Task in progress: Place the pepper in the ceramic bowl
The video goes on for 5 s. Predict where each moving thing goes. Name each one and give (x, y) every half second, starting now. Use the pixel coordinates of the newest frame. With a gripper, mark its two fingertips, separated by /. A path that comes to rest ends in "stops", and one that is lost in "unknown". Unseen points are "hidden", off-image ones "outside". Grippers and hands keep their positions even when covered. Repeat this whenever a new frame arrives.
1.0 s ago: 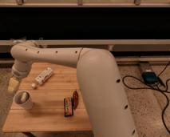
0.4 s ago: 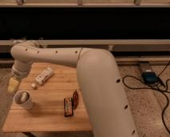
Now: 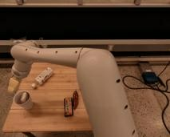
robot's right gripper: (11, 93)/(24, 78) (11, 93)/(24, 78) (11, 93)/(24, 78) (12, 92)/(24, 78) (28, 92)/(43, 79) (48, 96)/(64, 85) (65, 100)/(80, 92) (69, 99)/(84, 93) (69, 97)/(84, 91) (72, 97)/(80, 94) (75, 94)/(76, 94)

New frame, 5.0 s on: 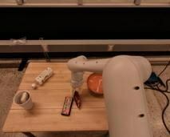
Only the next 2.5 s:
dark red pepper: (77, 99) (77, 94) (88, 94) (96, 90) (101, 87) (104, 84)
robot's right gripper: (75, 94)/(76, 94) (75, 89)/(76, 88) (86, 88)/(87, 87) (96, 83)/(97, 83) (96, 83)/(100, 81) (95, 81)/(106, 75)

